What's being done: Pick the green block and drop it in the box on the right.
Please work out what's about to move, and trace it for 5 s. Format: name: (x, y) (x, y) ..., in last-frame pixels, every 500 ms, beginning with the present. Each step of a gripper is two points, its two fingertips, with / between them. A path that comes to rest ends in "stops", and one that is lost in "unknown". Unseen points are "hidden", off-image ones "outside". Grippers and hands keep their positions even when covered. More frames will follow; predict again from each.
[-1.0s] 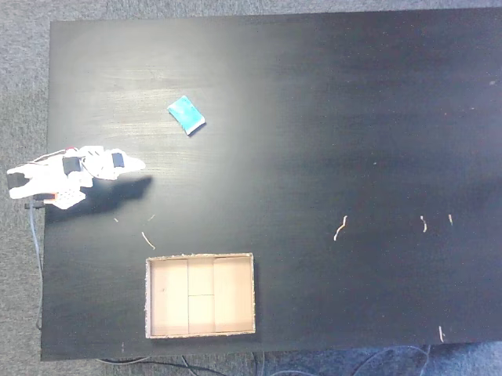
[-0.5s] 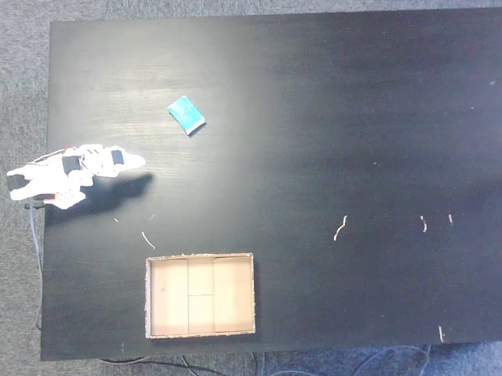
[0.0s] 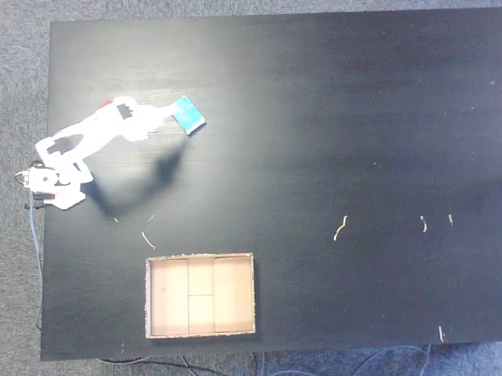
teal rectangular block: (187, 115) (187, 115) (178, 187) (170, 260) (178, 305) (198, 308) stops
gripper: (147, 134)/(170, 117) (172, 124)/(192, 106) (175, 125)/(187, 114) (171, 223)/(183, 221) (174, 313)/(186, 316) (176, 303)/(201, 310) (141, 164)/(141, 163) (147, 169)/(147, 169) stops

